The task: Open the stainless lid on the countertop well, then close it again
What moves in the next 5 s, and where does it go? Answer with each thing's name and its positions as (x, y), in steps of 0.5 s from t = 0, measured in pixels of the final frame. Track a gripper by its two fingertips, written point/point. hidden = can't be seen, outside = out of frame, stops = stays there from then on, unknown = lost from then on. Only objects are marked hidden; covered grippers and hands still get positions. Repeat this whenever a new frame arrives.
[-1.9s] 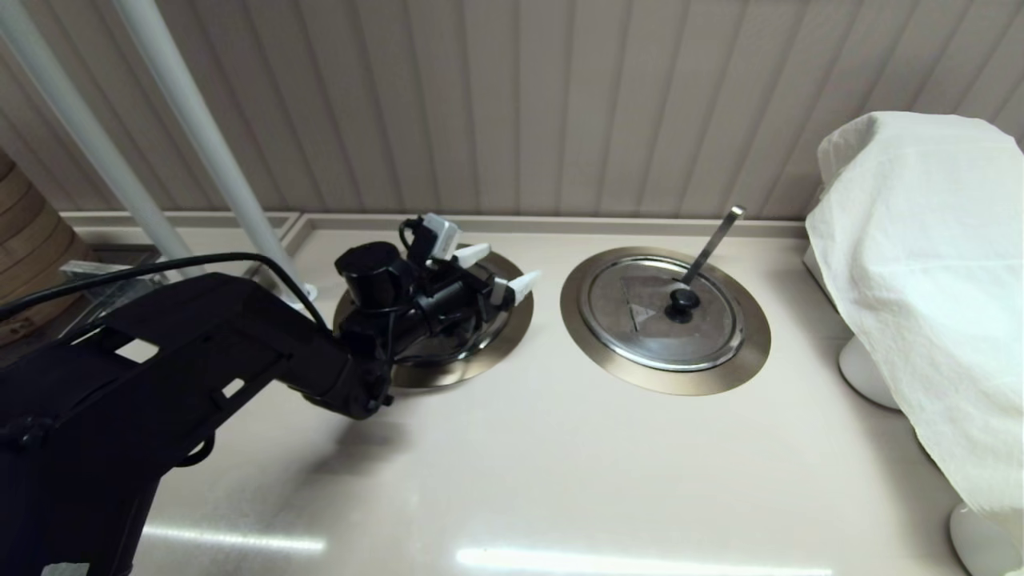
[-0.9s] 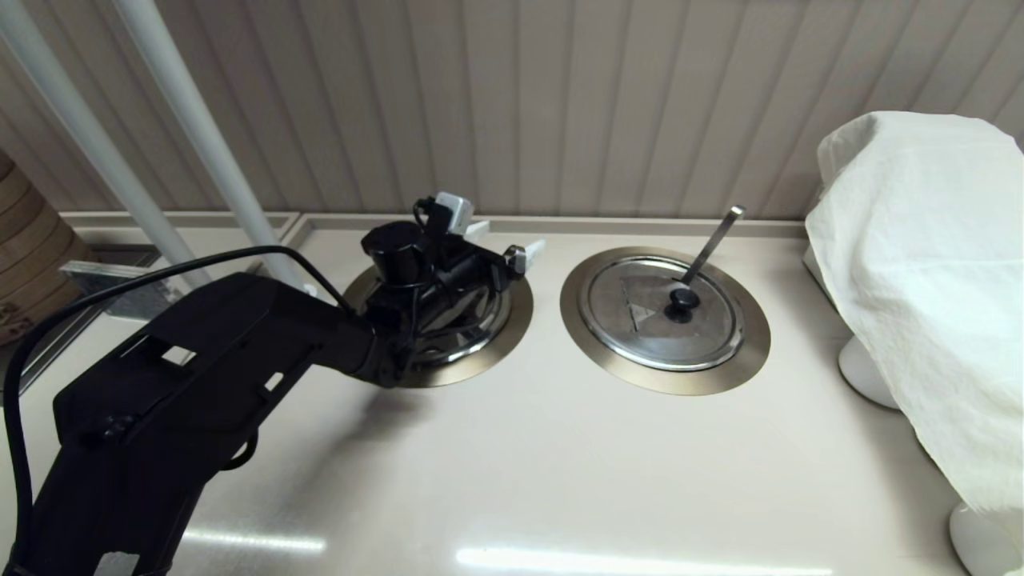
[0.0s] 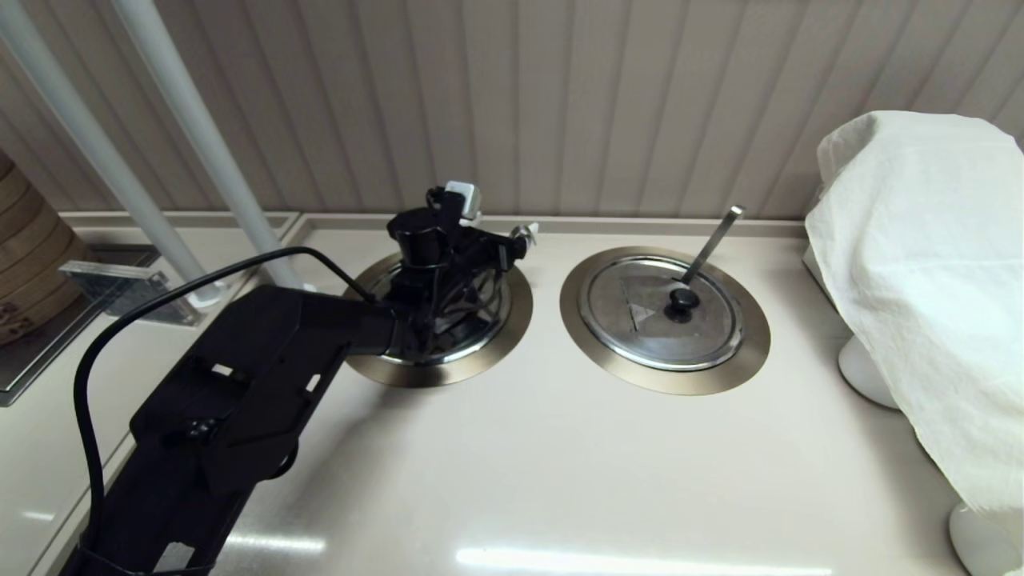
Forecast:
stainless steel ladle: (496, 256) (490, 247) (478, 237) (472, 233) (465, 230) (462, 229) (462, 229) (462, 229) (462, 229) (465, 230) (473, 234)
robot's left gripper: (482, 208)/(539, 219) (461, 215)/(516, 224) (443, 214)/(497, 222) (432, 214)/(486, 221) (425, 211)/(479, 218) (450, 212)/(505, 220) (443, 213)/(498, 220) (448, 217)/(502, 225) (459, 223)/(513, 231) (462, 229)/(516, 238) (474, 235)/(529, 246)

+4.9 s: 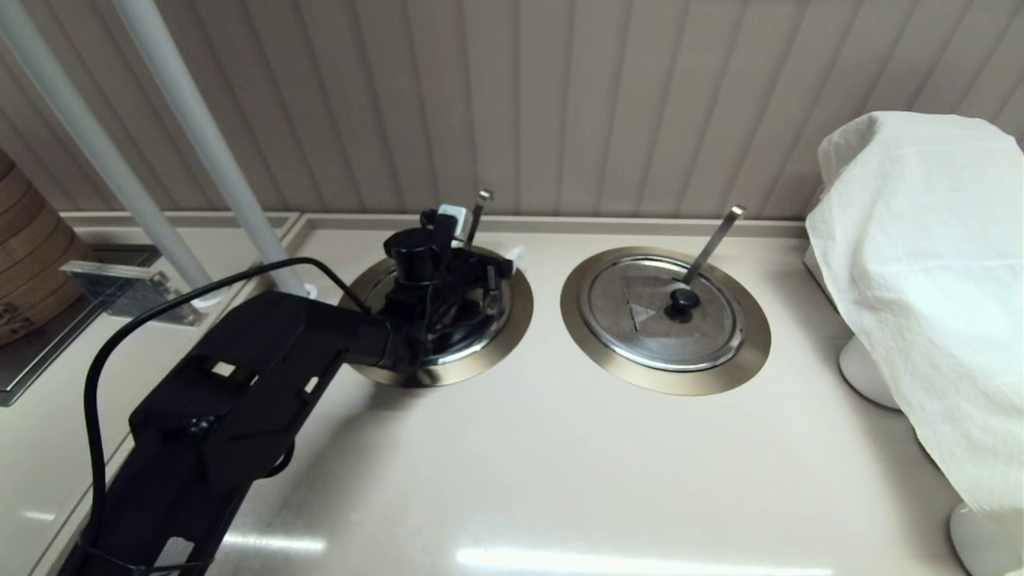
stainless steel ladle: (472, 234) (476, 235) (480, 237) (485, 240) (493, 246) (493, 246) (491, 245) (485, 241) (475, 234) (467, 230) (458, 229)
robot's left gripper: (471, 234)/(526, 245) (470, 229)/(525, 239) (479, 237)/(534, 249) (484, 237)/(539, 250) (492, 243)/(548, 257) (493, 243)/(550, 257) (468, 229)/(523, 242) (443, 223)/(497, 233) (433, 221)/(487, 230) (420, 218)/(474, 227) (415, 214)/(469, 222)

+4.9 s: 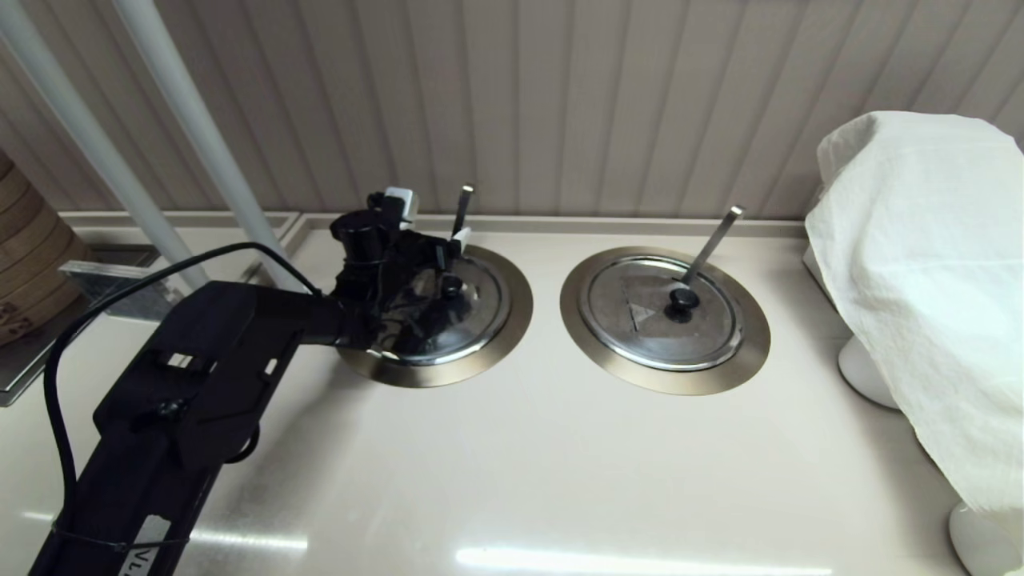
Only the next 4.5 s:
robot's left gripper: (415, 215)/(469, 224) (411, 225)/(466, 232) (354, 215)/(418, 225) (98, 211)/(125, 213) outside outside outside outside stops

